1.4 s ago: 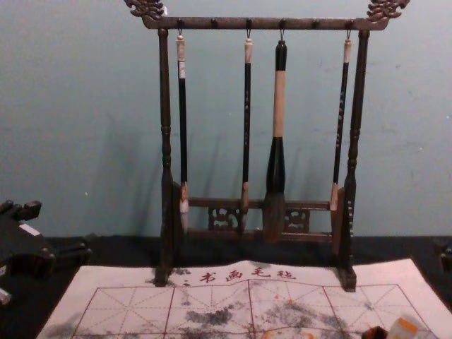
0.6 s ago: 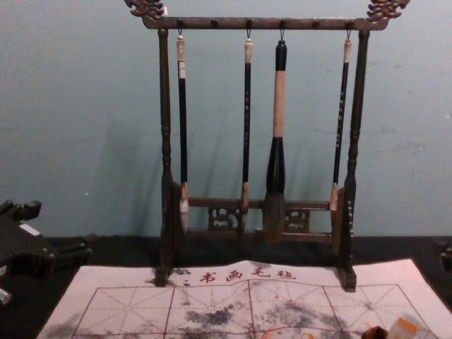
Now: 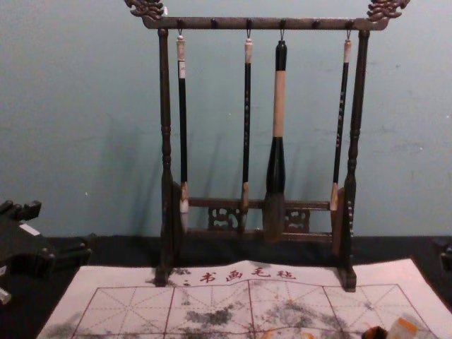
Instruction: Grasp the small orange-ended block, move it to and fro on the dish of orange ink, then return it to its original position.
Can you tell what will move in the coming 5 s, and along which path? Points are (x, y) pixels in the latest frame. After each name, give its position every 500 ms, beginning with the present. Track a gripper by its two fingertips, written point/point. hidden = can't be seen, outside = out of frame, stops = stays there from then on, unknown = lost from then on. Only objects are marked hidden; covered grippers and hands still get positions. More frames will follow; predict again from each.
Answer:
right gripper: (444, 263)/(436, 245) outside outside outside (444, 338)/(439, 305) (442, 338)/(438, 306) (441, 338)/(437, 306) (438, 338)/(435, 306) (431, 338)/(429, 306) (425, 338)/(422, 305) (420, 338)/(417, 305)

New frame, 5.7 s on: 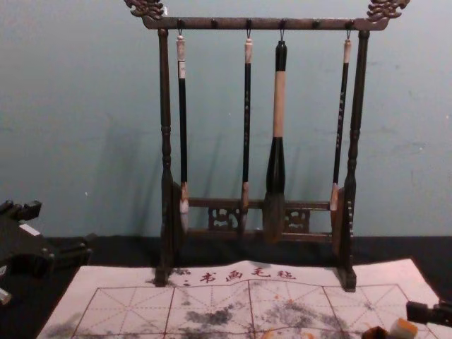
small orange-ended block: (401, 332) (405, 331) (405, 331) (403, 311) (398, 278) (387, 260) (363, 278) (337, 313) hidden hidden hidden
right gripper: (408, 338)/(410, 311) (399, 333)/(408, 319) (400, 332)/(408, 319) (401, 308)/(409, 296) (403, 269)/(412, 256) (395, 245)/(403, 233) (369, 264)/(378, 250) (339, 299)/(347, 282) (315, 323)/(320, 312) (290, 338)/(297, 338) (273, 338)/(279, 338)

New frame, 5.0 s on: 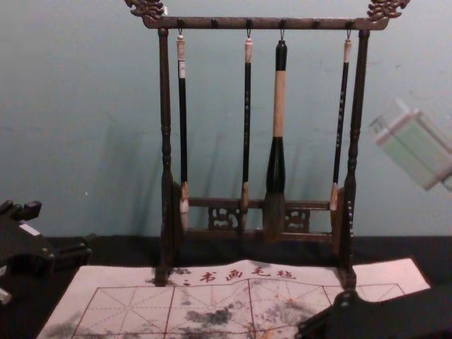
small orange-ended block: hidden hidden hidden (274, 333) hidden hidden hidden hidden (263, 336) (284, 333) (297, 331)
right gripper: (273, 338)/(279, 338) (256, 338)/(263, 338) (260, 338)/(267, 333) (263, 338)/(270, 326) (272, 338)/(279, 329) (280, 338)/(287, 337) (268, 338)/(274, 338) (253, 338)/(260, 336) (253, 338)/(260, 331) (275, 338)/(281, 326) (289, 338)/(295, 329)

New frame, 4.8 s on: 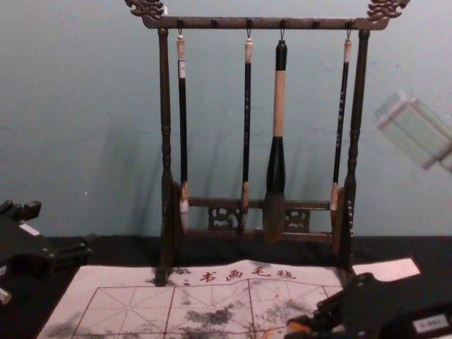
small orange-ended block: (297, 331) hidden hidden hidden (280, 329) hidden hidden hidden (268, 337) (280, 331) (284, 334)
right gripper: (287, 338)/(293, 323) (291, 338)/(298, 338) (273, 338)/(280, 338) (274, 337)/(280, 330) (274, 335)/(280, 322) (275, 335)/(281, 324) (276, 337)/(282, 332) (273, 338)/(279, 338) (257, 338)/(264, 332) (270, 338)/(277, 323) (274, 338)/(281, 327)

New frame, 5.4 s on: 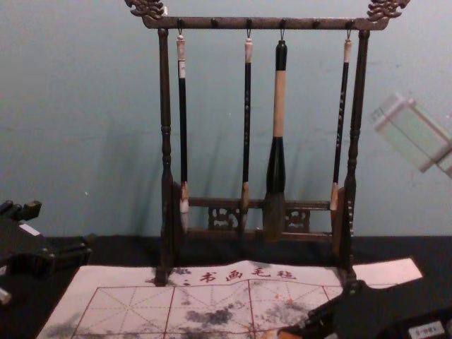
small orange-ended block: (287, 336) (325, 316) (364, 296) (395, 283) (399, 297) (396, 309) (391, 319) (387, 326) (386, 327) (386, 327) (390, 327)
right gripper: (277, 338)/(284, 331) (318, 312)/(326, 302) (360, 286)/(368, 274) (393, 267)/(402, 253) (397, 279)/(405, 265) (392, 297)/(399, 281) (386, 315)/(392, 299) (381, 327)/(386, 310) (379, 328)/(384, 311) (379, 328)/(384, 311) (376, 332)/(384, 311)

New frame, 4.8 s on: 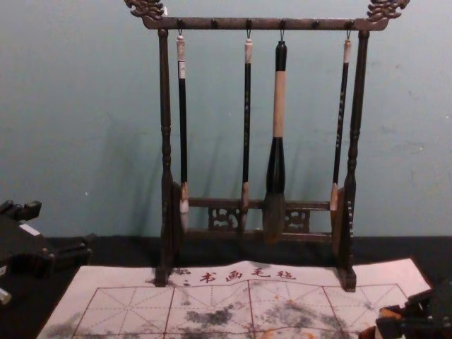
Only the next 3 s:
right gripper: (379, 328)/(384, 311) (375, 336)/(385, 308) (378, 338)/(388, 304) (387, 298)/(402, 261) outside outside outside

